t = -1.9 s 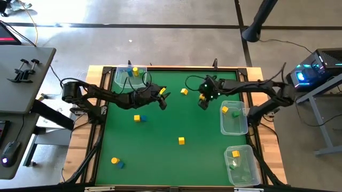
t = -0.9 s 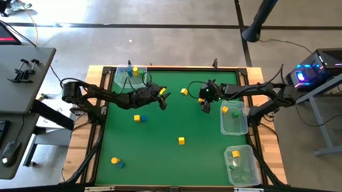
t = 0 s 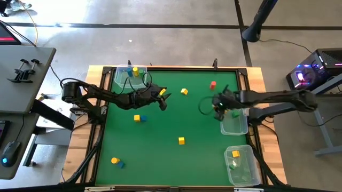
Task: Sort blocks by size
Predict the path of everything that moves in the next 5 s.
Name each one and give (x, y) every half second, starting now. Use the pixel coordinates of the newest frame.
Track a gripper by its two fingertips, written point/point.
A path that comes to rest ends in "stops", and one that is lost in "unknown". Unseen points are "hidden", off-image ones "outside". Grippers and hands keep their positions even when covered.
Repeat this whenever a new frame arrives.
small yellow cube: (226, 110) hidden hidden hidden hidden hidden hidden hidden hidden hidden (231, 115)
robot's left gripper: (167, 88)/(171, 94) (168, 88)/(171, 93) (168, 88)/(171, 93) (168, 88)/(171, 93) (168, 88)/(171, 94) (168, 88)/(171, 94) (168, 89)/(171, 94) (168, 89)/(171, 94) (168, 90)/(171, 95) (172, 110)/(174, 117) (170, 114)/(173, 121)
robot's right gripper: (214, 108)/(216, 104) (227, 116)/(231, 113) (229, 116)/(233, 113) (228, 115)/(233, 112) (227, 115)/(232, 110) (226, 112)/(231, 107) (225, 109)/(230, 104) (212, 108)/(216, 102) (201, 111)/(204, 104) (183, 127)/(185, 120) (181, 144)/(181, 137)

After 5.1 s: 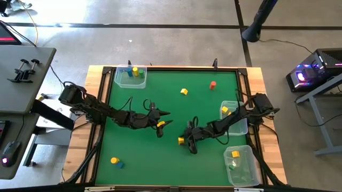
large yellow cube: (182, 141) (185, 134) (185, 134) hidden hidden hidden (230, 156) (238, 157) hidden hidden (244, 163)
robot's right gripper: (181, 144)/(180, 137) (188, 132)/(189, 125) (184, 134)/(188, 128) (185, 133)/(189, 127) (191, 130)/(195, 126) (198, 141)/(200, 136) (236, 159)/(239, 156) (241, 163)/(246, 159) (240, 168)/(244, 163) (217, 166)/(218, 159) (195, 135)/(198, 129)

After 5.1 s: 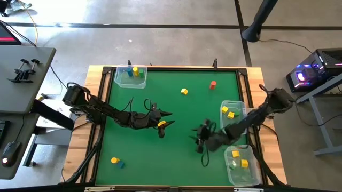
robot's left gripper: (173, 114)/(175, 121) (169, 124)/(170, 131) (143, 132)/(146, 139) (113, 151)/(117, 156) (105, 166)/(111, 170) (123, 171)/(124, 178) (127, 169)/(125, 176) (126, 163)/(123, 170) (124, 160)/(119, 168) (124, 160)/(120, 168) (137, 158)/(136, 162)
robot's right gripper: (189, 136)/(191, 130) (180, 128)/(181, 123) (179, 132)/(180, 126) stops

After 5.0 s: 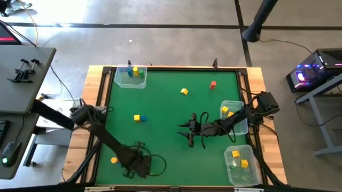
robot's left gripper: (137, 158)/(136, 162) (137, 157)/(137, 159) (121, 161)/(120, 163) (115, 153)/(116, 160) (111, 156)/(114, 166) (111, 153)/(114, 163) (114, 155)/(116, 163) (115, 156)/(116, 162) (114, 159)/(114, 161) (131, 127)/(132, 130) (132, 81)/(133, 84)

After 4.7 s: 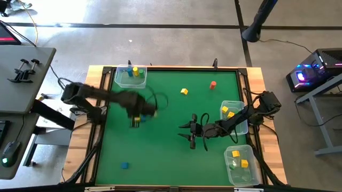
blue cube: (144, 118) (144, 118) (144, 118) (144, 118) (144, 118) (144, 118) (144, 118) hidden hidden hidden (167, 127)
robot's left gripper: (133, 109)/(133, 112) (131, 73)/(133, 75) (128, 74)/(131, 76) (128, 72)/(132, 75) (134, 71)/(137, 74) (150, 98)/(151, 104) (153, 117)/(154, 122) (146, 115)/(147, 122) (143, 114)/(143, 122) (144, 118)/(144, 121) (169, 125)/(168, 128)
robot's right gripper: (178, 134)/(179, 128) (178, 134)/(179, 128) (178, 134)/(179, 128) (178, 134)/(179, 128) (178, 134)/(179, 128) (180, 129)/(182, 123) (189, 128)/(191, 122) (189, 127)/(191, 120) (189, 127)/(190, 120) (189, 127)/(191, 121) (182, 142)/(181, 136)

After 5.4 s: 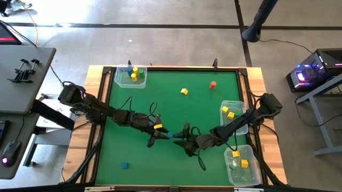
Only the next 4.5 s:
blue cube: (170, 135) (170, 136) (170, 136) (170, 137) (170, 137) (176, 134) (199, 143) (228, 157) (238, 159) (238, 158)
robot's right gripper: (173, 141)/(172, 136) (173, 142)/(172, 137) (172, 140)/(170, 134) (172, 138)/(171, 137) (173, 138)/(173, 138) (176, 135)/(176, 135) (197, 139)/(197, 139) (234, 163)/(234, 163) (242, 157)/(242, 157) (241, 157)/(242, 157)

